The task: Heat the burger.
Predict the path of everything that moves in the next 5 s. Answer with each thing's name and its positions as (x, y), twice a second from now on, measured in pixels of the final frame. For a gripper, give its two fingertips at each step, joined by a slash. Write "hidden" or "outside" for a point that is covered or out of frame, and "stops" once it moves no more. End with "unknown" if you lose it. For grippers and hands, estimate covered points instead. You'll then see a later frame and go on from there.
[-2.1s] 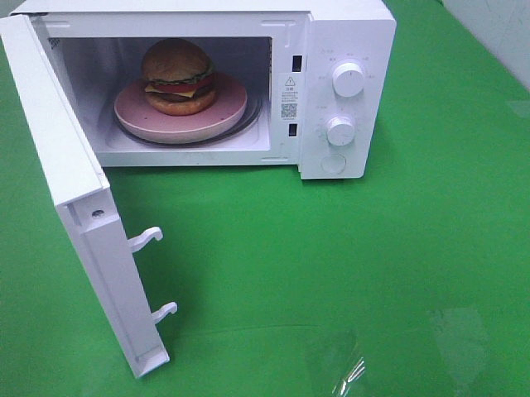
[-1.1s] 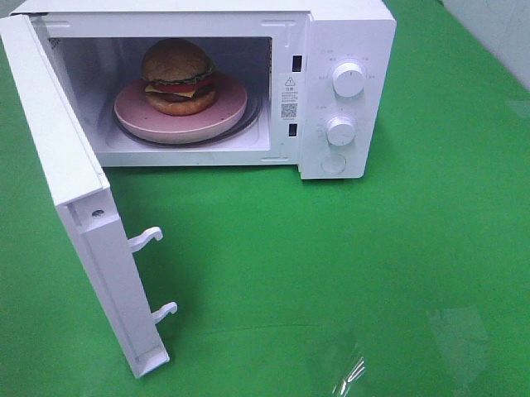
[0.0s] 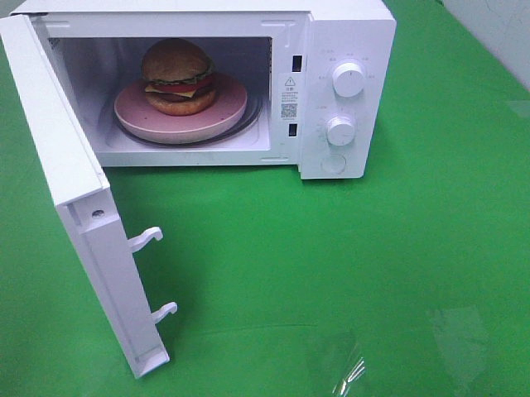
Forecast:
white microwave door: (75, 187) (75, 187) (75, 187) (75, 187) (83, 183) (101, 174) (141, 148) (163, 126) (169, 110) (170, 103) (170, 101)
left gripper: outside outside outside outside outside (60, 137)/(62, 144) (103, 128)/(107, 134) (156, 114)/(159, 120) (199, 93)/(203, 97) (228, 86)/(232, 90) (233, 91)/(237, 94)

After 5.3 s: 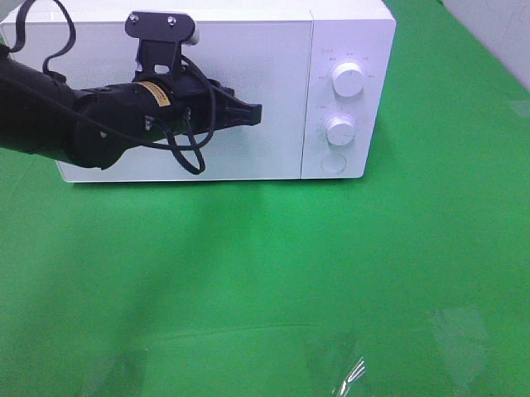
left gripper: (229, 93)/(234, 97) (236, 162)/(241, 166) (234, 224)/(239, 229) (158, 240)/(164, 245) (14, 225)/(20, 229) outside outside outside outside outside outside

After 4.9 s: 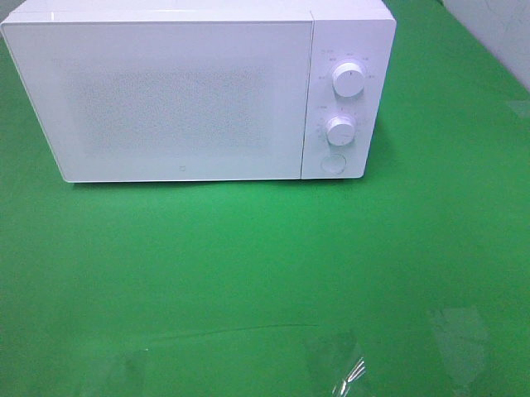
right gripper: outside outside outside outside outside (513, 98)/(528, 100) (486, 102)/(528, 105) (427, 132)/(479, 139) (372, 146)/(431, 154) (335, 140)/(394, 146) (320, 140)/(378, 143)

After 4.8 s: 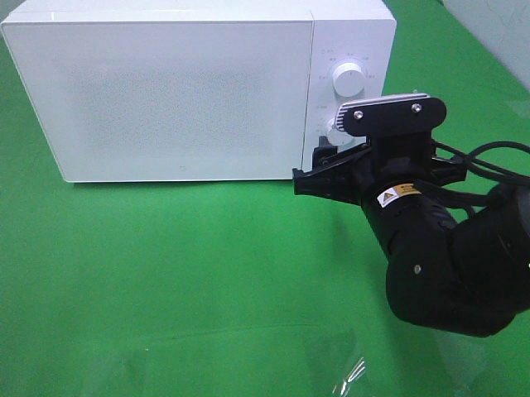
right gripper: (322, 141)/(380, 145) (318, 137)/(374, 140) (314, 132)/(369, 135) (311, 129)/(365, 131) (313, 130)/(364, 131) (318, 128)/(360, 133) (325, 124)/(352, 137) (333, 120)/(345, 141) (337, 118)/(340, 143) stops

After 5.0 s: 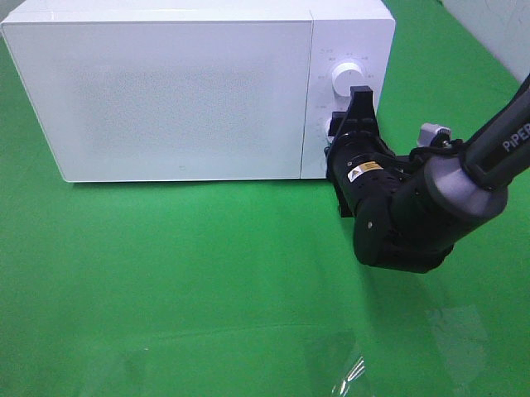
right gripper: (339, 118)/(340, 143) (334, 110)/(335, 154) (319, 126)/(328, 164) (311, 156)/(327, 174) (320, 181)/(331, 193) (327, 201)/(335, 208) outside outside outside outside outside

